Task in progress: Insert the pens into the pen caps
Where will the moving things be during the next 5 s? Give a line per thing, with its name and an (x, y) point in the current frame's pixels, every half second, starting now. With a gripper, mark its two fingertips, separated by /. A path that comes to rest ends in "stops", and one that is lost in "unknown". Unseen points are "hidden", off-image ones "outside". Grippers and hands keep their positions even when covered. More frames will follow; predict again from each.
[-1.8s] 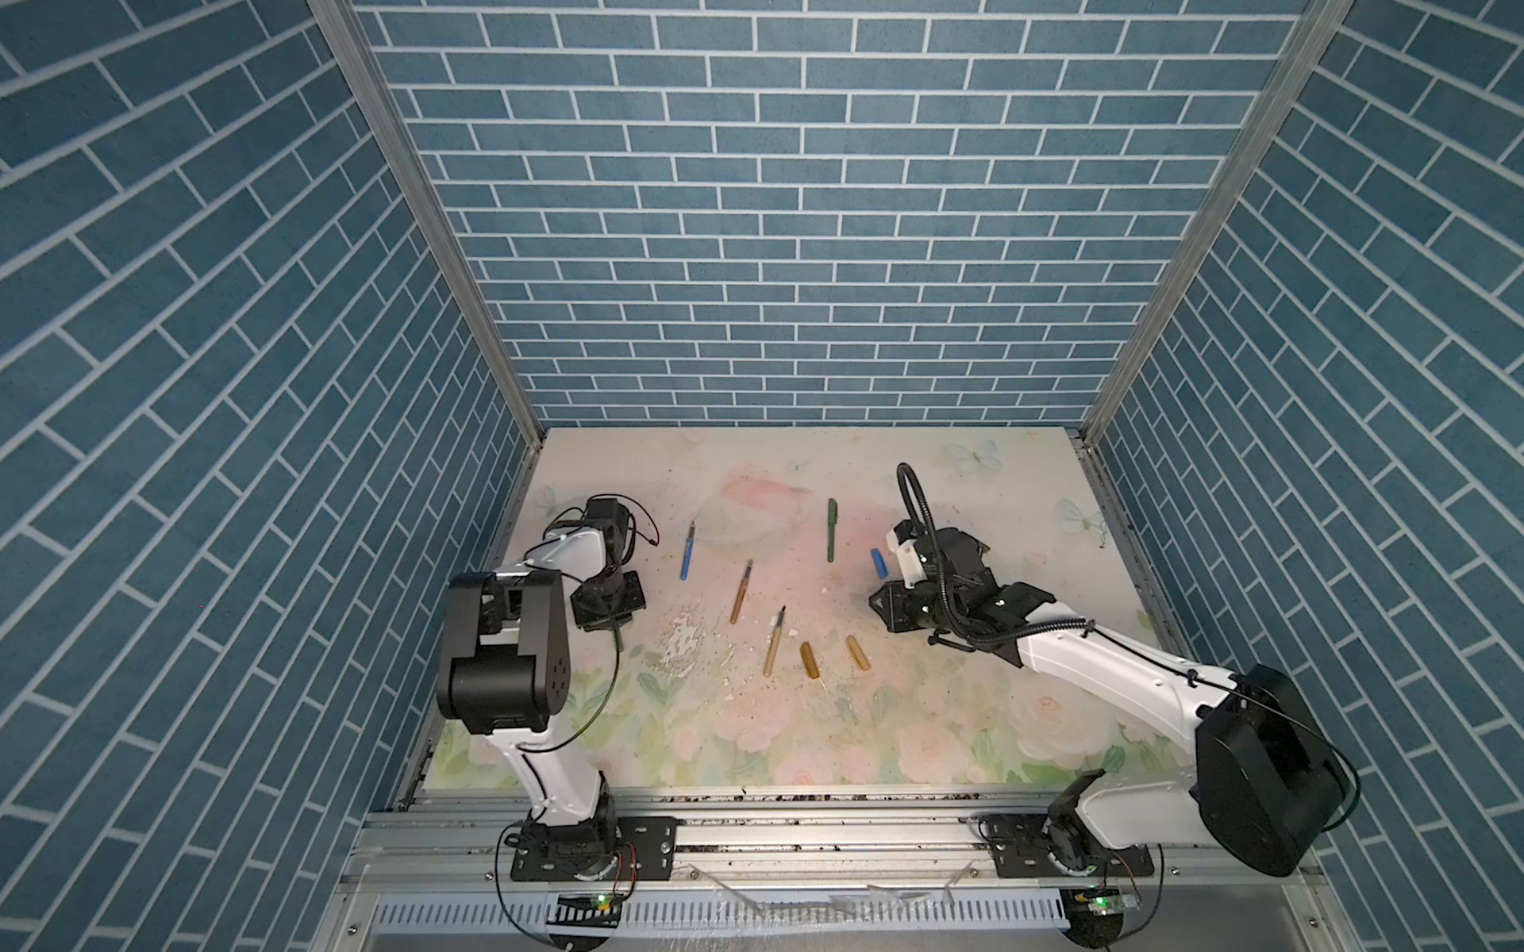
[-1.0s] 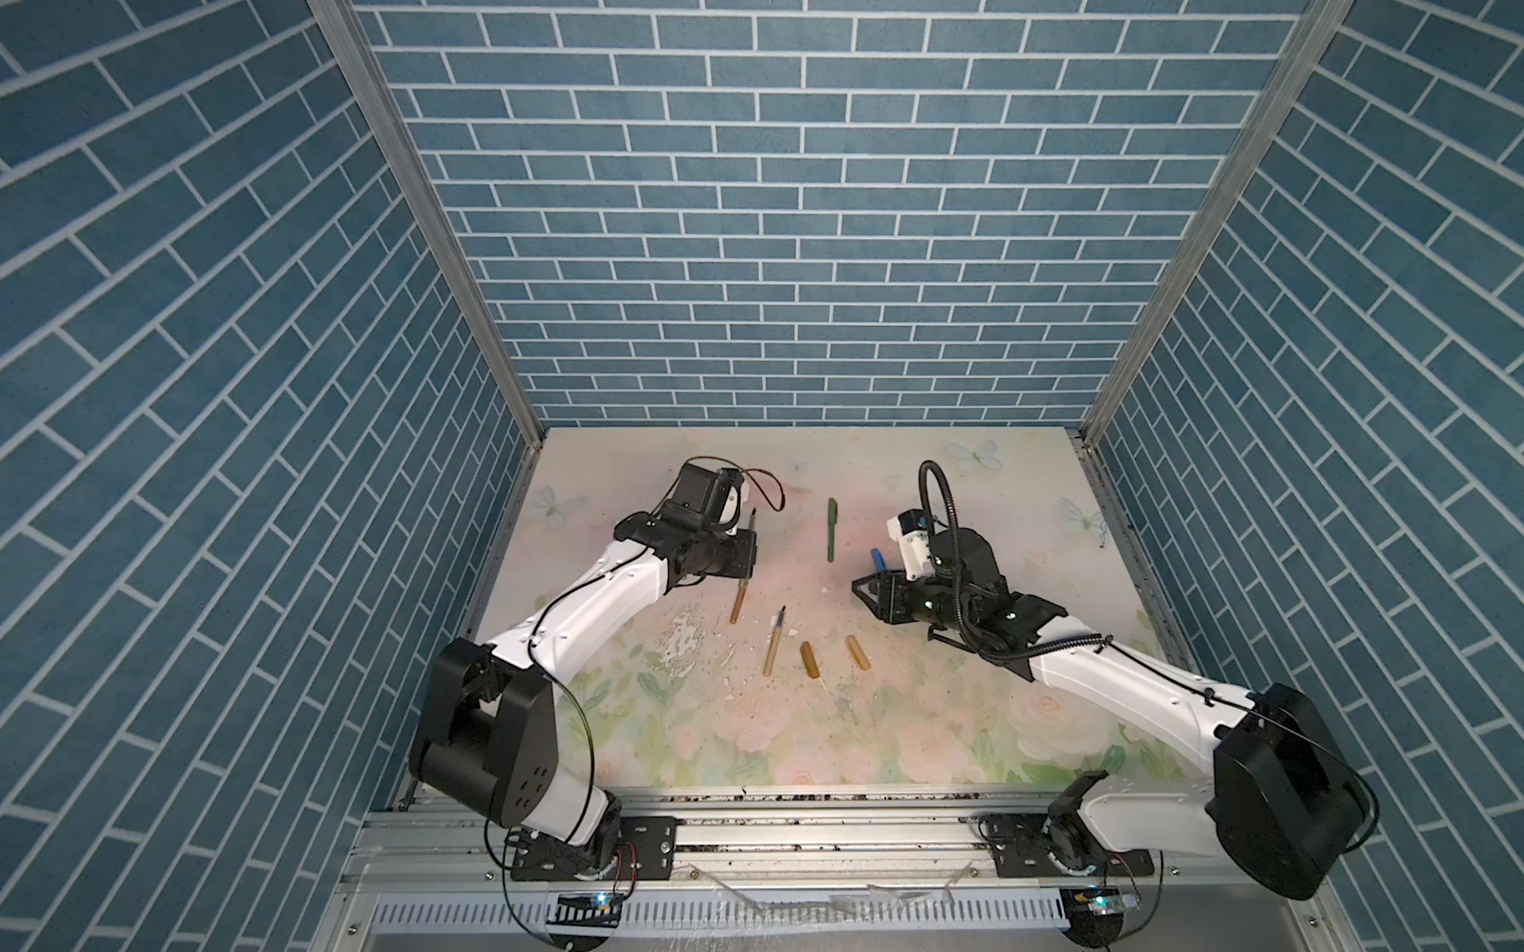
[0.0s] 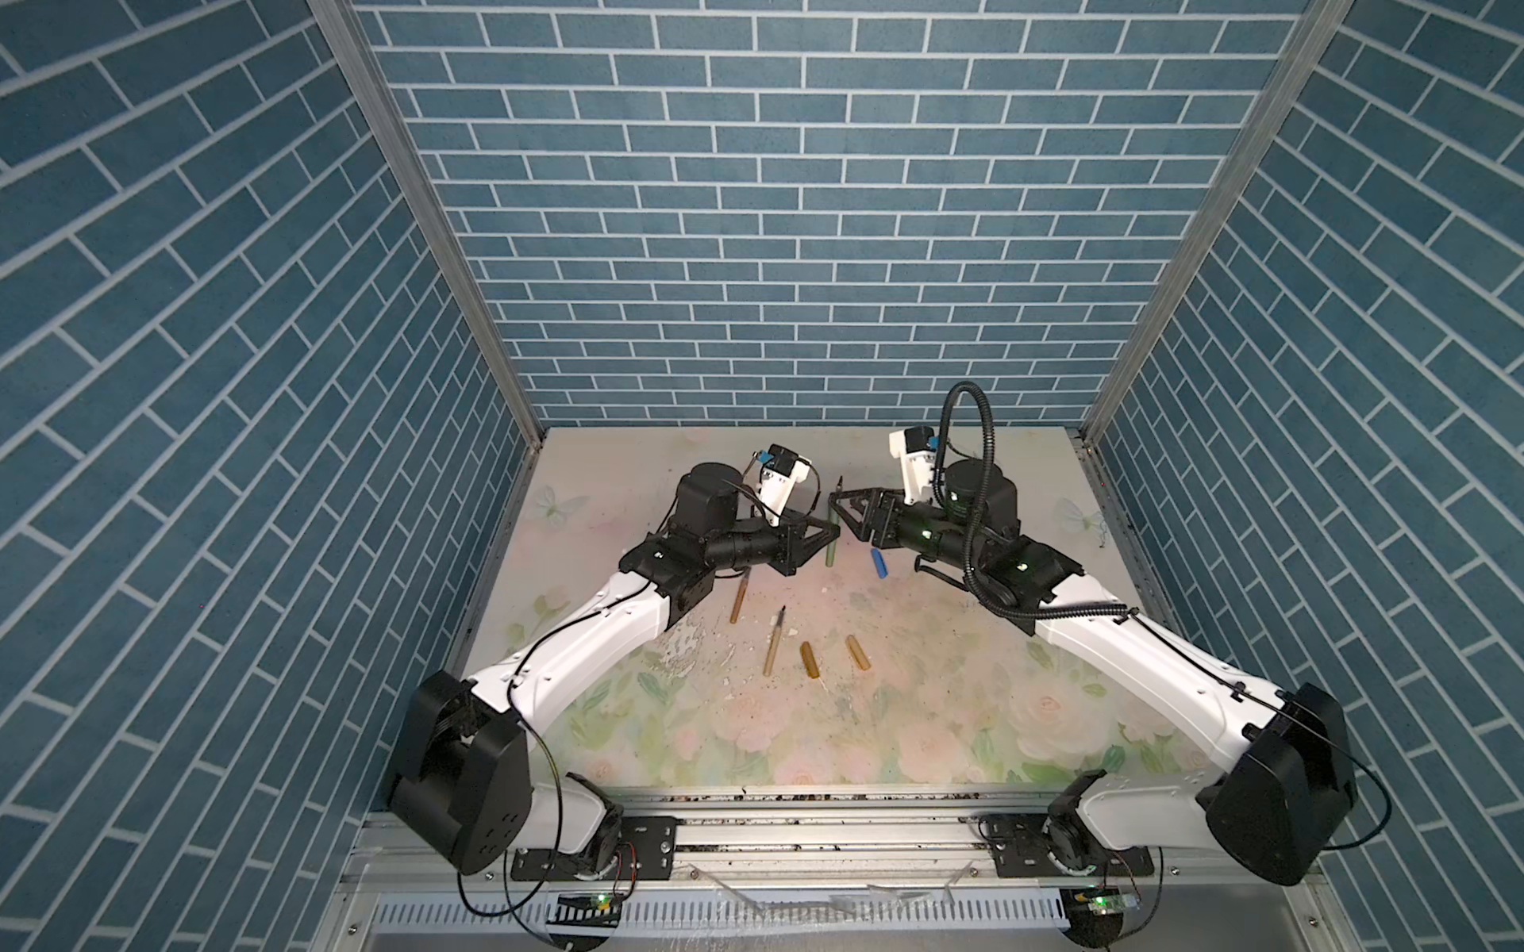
robot's left gripper: (834, 529)/(838, 531) (832, 531)/(836, 532) (833, 537)/(846, 544) (838, 545)/(848, 551) (845, 547)/(847, 549) (825, 539)/(829, 540) (822, 527)/(826, 528) (852, 555)/(856, 557) stops
robot's right gripper: (832, 498)/(851, 499) (829, 501)/(832, 502) (842, 502)/(847, 502) (842, 499)/(846, 499) (839, 497)/(843, 497) (865, 497)/(884, 500) (961, 535)/(985, 544) (981, 515)/(1007, 525) (968, 534)/(994, 542) (970, 567)/(993, 573) (984, 539)/(990, 541)

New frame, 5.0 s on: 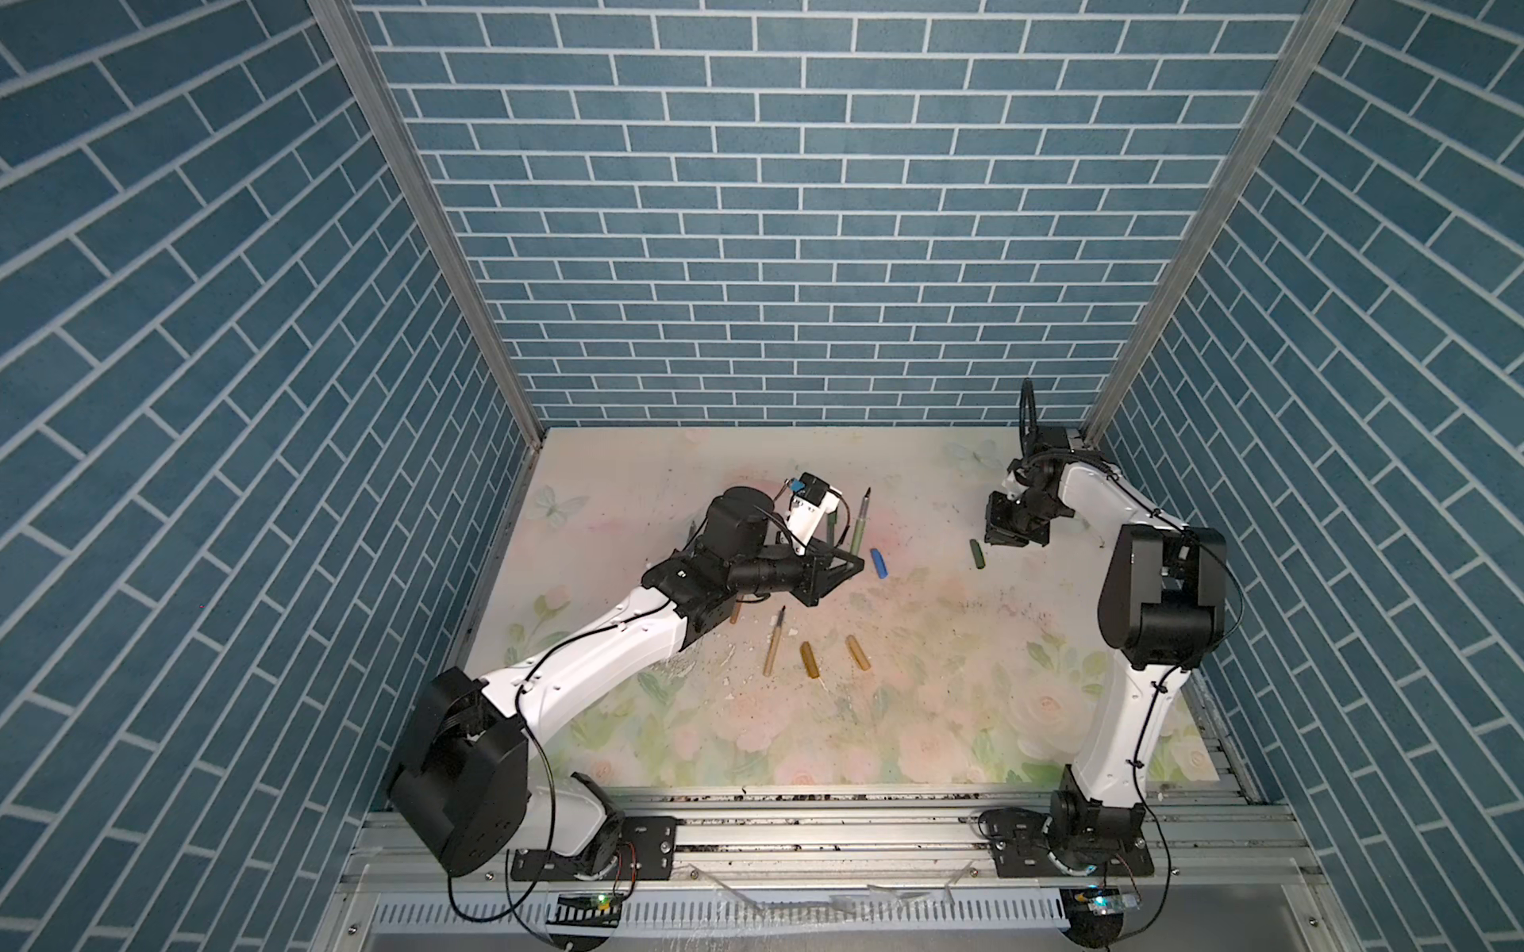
green pen: (860, 528) (874, 541) (880, 547) (883, 550) (883, 550) (878, 545) (853, 526) (834, 517) stops
green pen cap: (976, 552) (976, 552) (976, 552) (976, 552) (973, 552) (962, 543) (925, 495) (873, 449) (862, 445) stops
robot's left gripper: (859, 563)/(863, 565) (873, 579)/(877, 581) (879, 582)/(882, 585) (880, 586)/(884, 589) (881, 586)/(884, 588) (879, 585)/(883, 588) (845, 551)/(849, 554) stops
robot's right gripper: (984, 539)/(990, 541) (981, 545)/(988, 547) (980, 549)/(986, 551) (975, 551)/(983, 554) (968, 553)/(974, 555) (963, 552)/(968, 553) (924, 490)/(929, 491) (869, 450)/(873, 449) (857, 438)/(862, 438) (850, 442)/(853, 442) (848, 448)/(852, 448)

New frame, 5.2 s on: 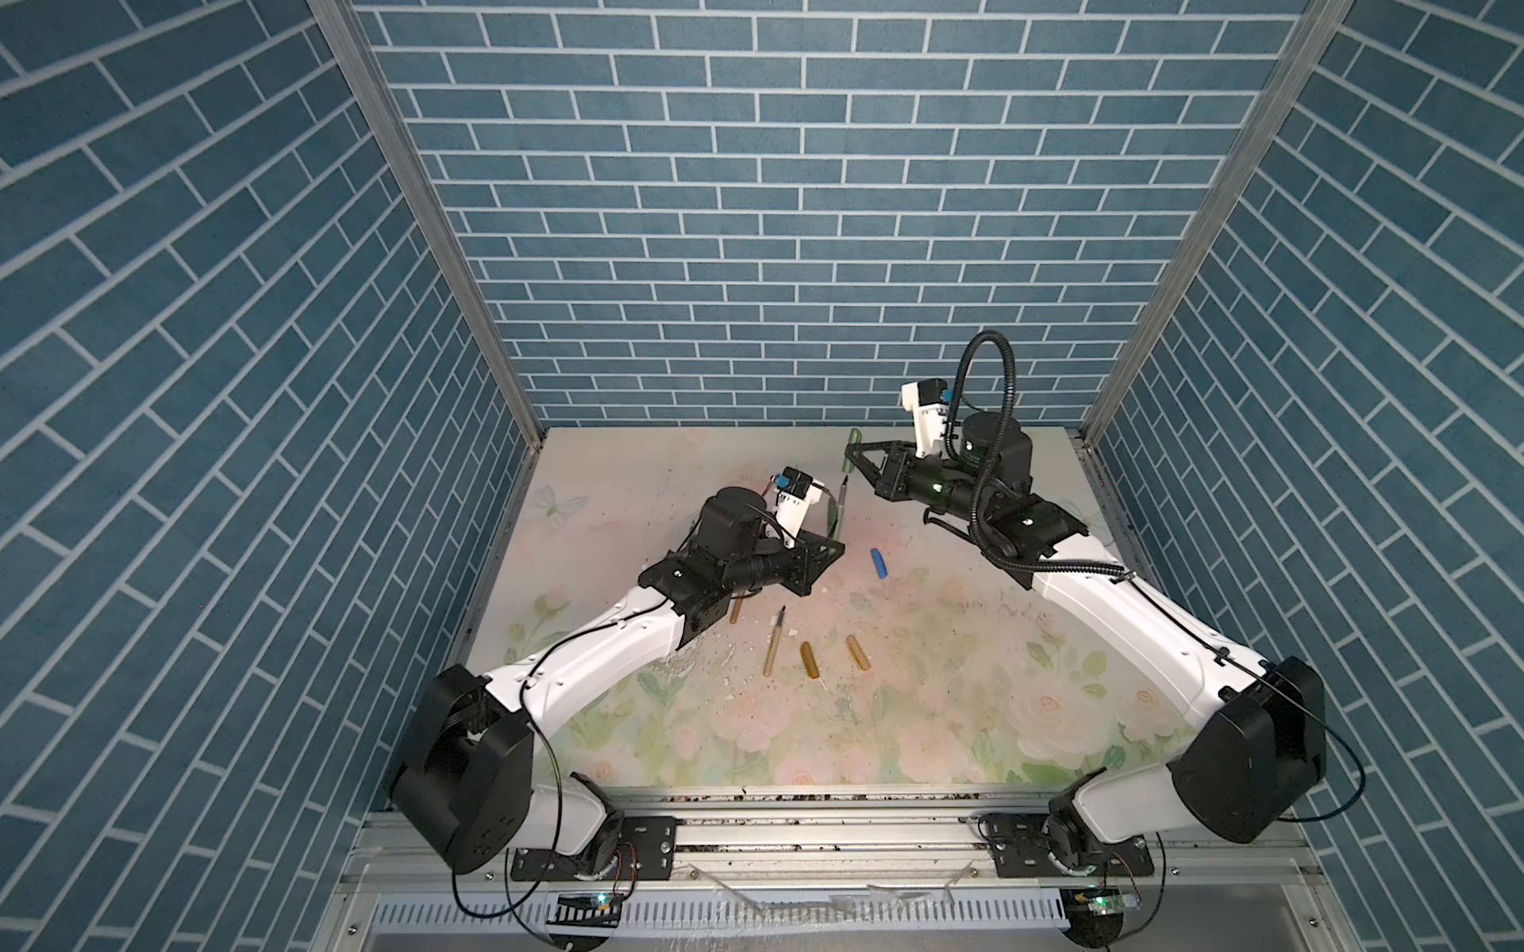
green pen cap: (853, 450) (850, 460) (847, 469) (844, 479) (843, 487) (841, 484) (838, 481) (837, 483) (837, 491) (845, 480) (851, 467)
robot's right gripper: (848, 449)/(852, 450) (846, 463)/(850, 463) (844, 469)/(848, 469) (839, 486)/(843, 486) (840, 494)/(844, 494) (828, 505)/(843, 505) (846, 450)/(861, 448) (835, 458)/(844, 457) (833, 472)/(837, 472) (843, 453)/(847, 452) (851, 452)/(855, 451)

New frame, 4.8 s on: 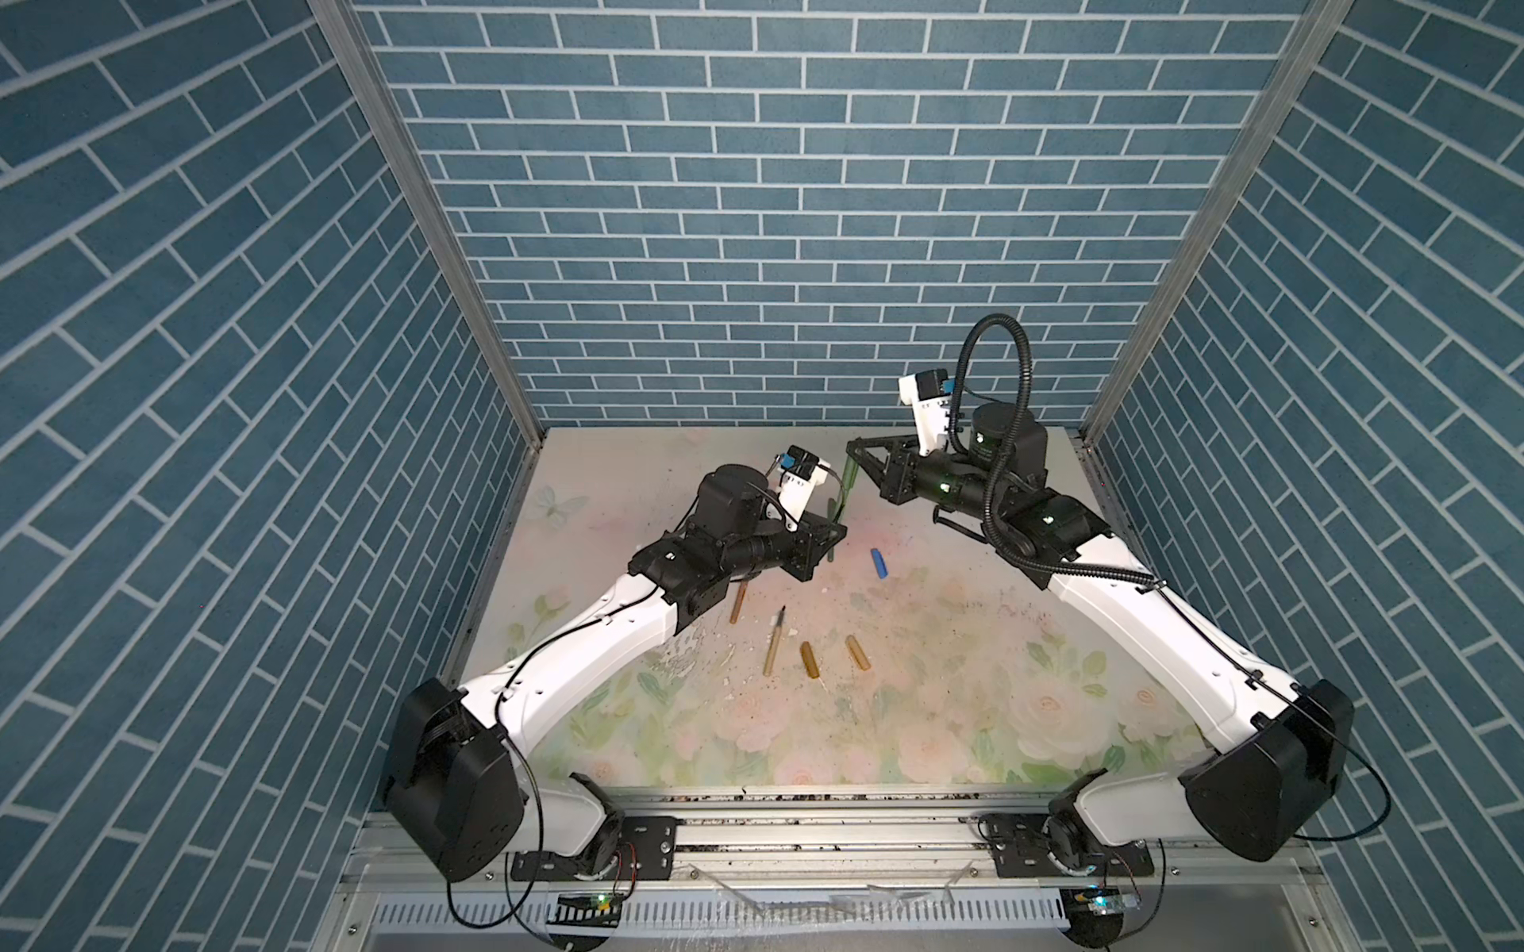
green pen: (841, 502) (843, 495) (826, 490) (827, 486) (828, 482) (869, 454) (871, 512) (860, 531) stops
green pen cap: (850, 471) (853, 462) (831, 459) (832, 455) (833, 451) (879, 423) (877, 489) (865, 511) (856, 515) stops
robot's left gripper: (839, 524)/(843, 526) (846, 519)/(849, 521) (831, 523)/(835, 525) (831, 522)/(835, 524) (825, 519)/(839, 526) (746, 486)/(803, 499) (670, 505)/(730, 493) stops
robot's right gripper: (847, 454)/(851, 453) (852, 444)/(860, 443) (846, 455)/(863, 452) (817, 483)/(829, 480) (818, 490)/(822, 489) (865, 434)/(869, 434) (868, 518)/(872, 519) (857, 520)/(861, 521) (842, 530)/(846, 532) stops

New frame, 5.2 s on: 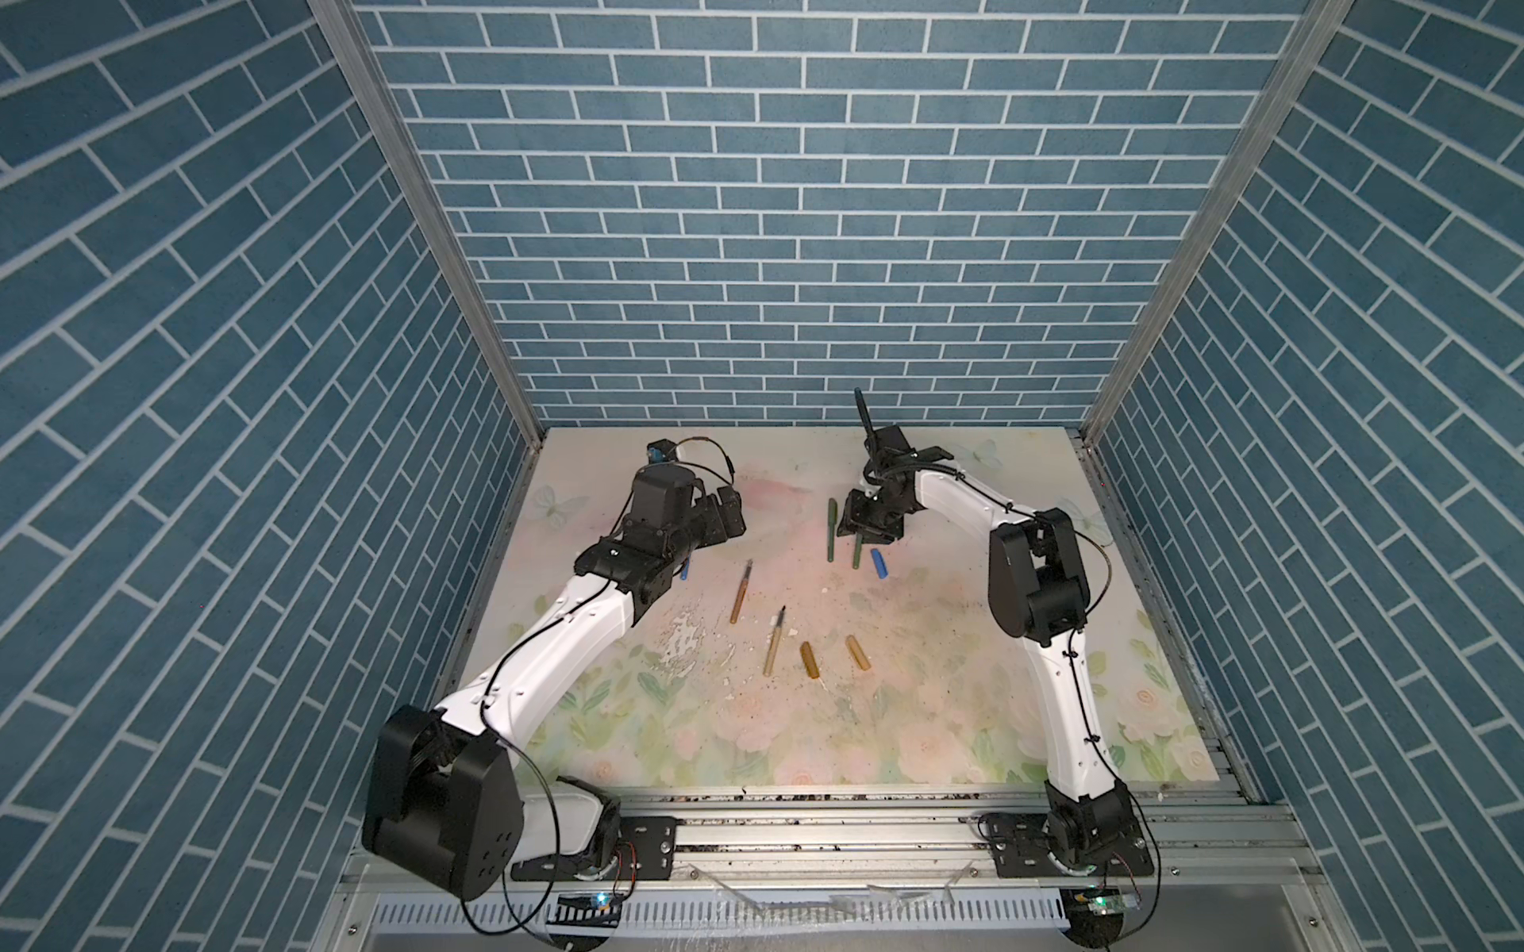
green pen cap: (860, 521) (855, 524) hidden hidden hidden hidden (881, 550) (881, 551) (881, 552) (881, 552) (878, 538)
robot's left gripper: (685, 511)/(738, 498) (772, 543)/(823, 546) (808, 540)/(858, 551) (805, 545)/(851, 556) (802, 546)/(846, 552) (806, 546)/(848, 551) (802, 545)/(846, 551) (810, 539)/(854, 545) (764, 495)/(776, 494) (798, 516)/(805, 516) (811, 536)/(815, 536)
robot's right gripper: (837, 533)/(858, 540) (830, 532)/(851, 542) (831, 531)/(852, 546) (830, 532)/(850, 547) (833, 534)/(853, 549) (839, 532)/(858, 546) (845, 534)/(861, 547) (852, 527)/(866, 536) (920, 560)/(921, 560) (905, 572)/(905, 572) (886, 549)/(886, 549)

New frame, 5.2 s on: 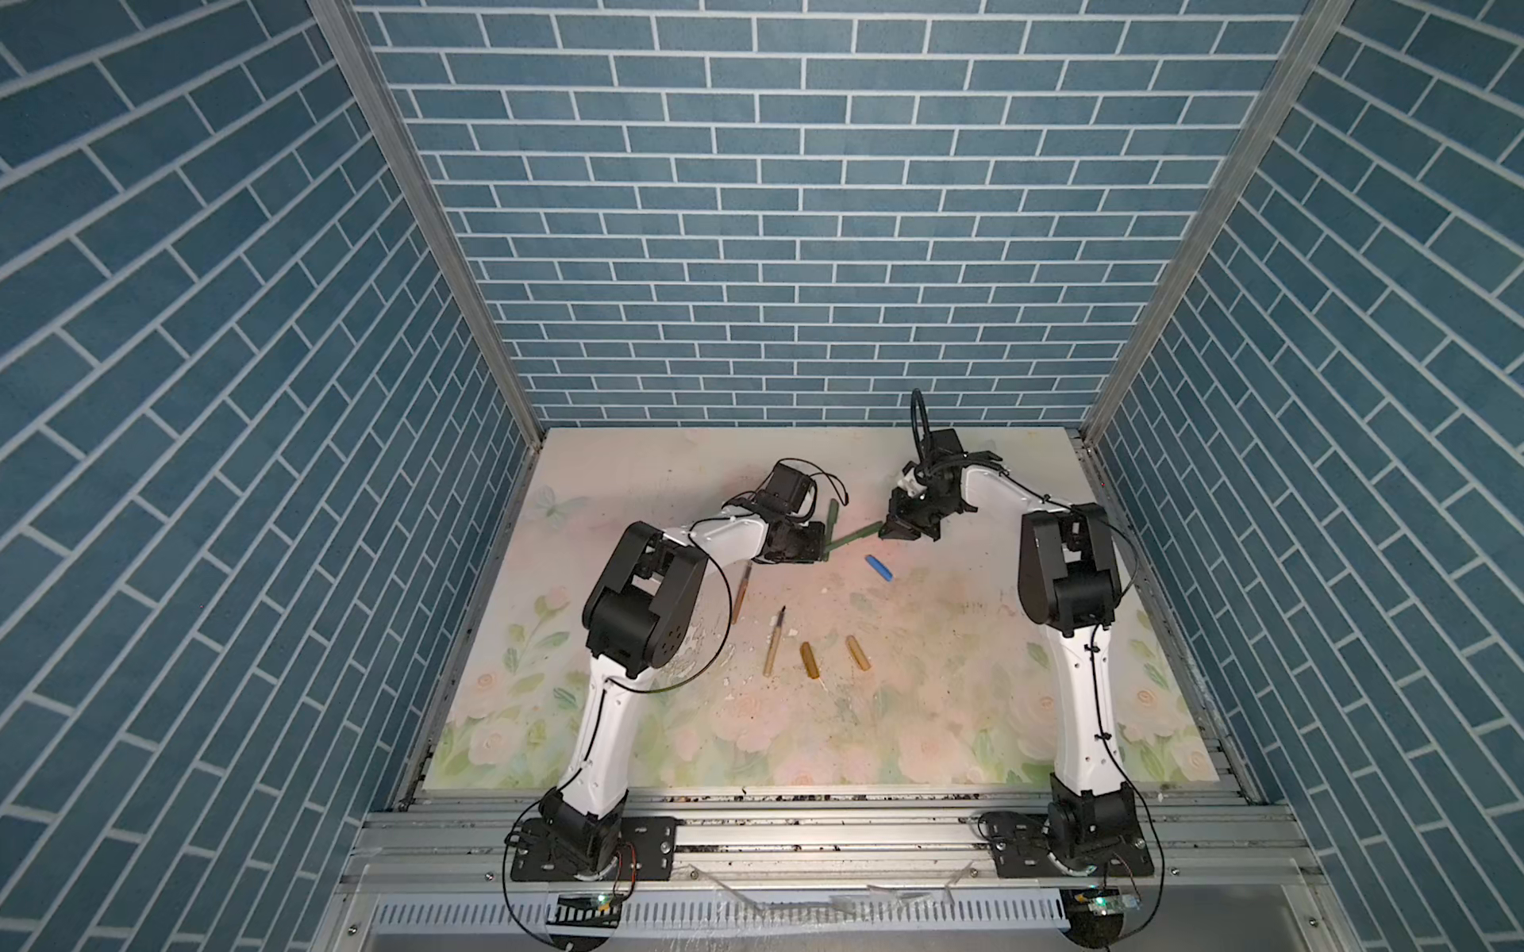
green pen cap: (876, 526) (853, 516) stops
blue pen: hidden (688, 550) (688, 550) (688, 550) (688, 550) (683, 550) (686, 552) (776, 502) (794, 500) (812, 497) (826, 495)
robot's left gripper: (816, 551)/(820, 551) (821, 558)/(825, 558) (812, 533)/(822, 533) (657, 523)/(687, 519) (667, 562)/(689, 562) (675, 568)/(688, 568) (683, 569)/(688, 569) (770, 525)/(775, 525) (819, 521)/(823, 522) (823, 519)/(826, 520) (819, 516)/(835, 520)
robot's right gripper: (879, 535)/(880, 535) (859, 516)/(861, 517) (861, 516)/(868, 519) (897, 508)/(909, 511) (896, 542)/(907, 545) (888, 546)/(899, 549) (884, 540)/(897, 543) (875, 511)/(896, 515) (834, 481)/(853, 484) (820, 479)/(826, 481) (819, 483)/(821, 484)

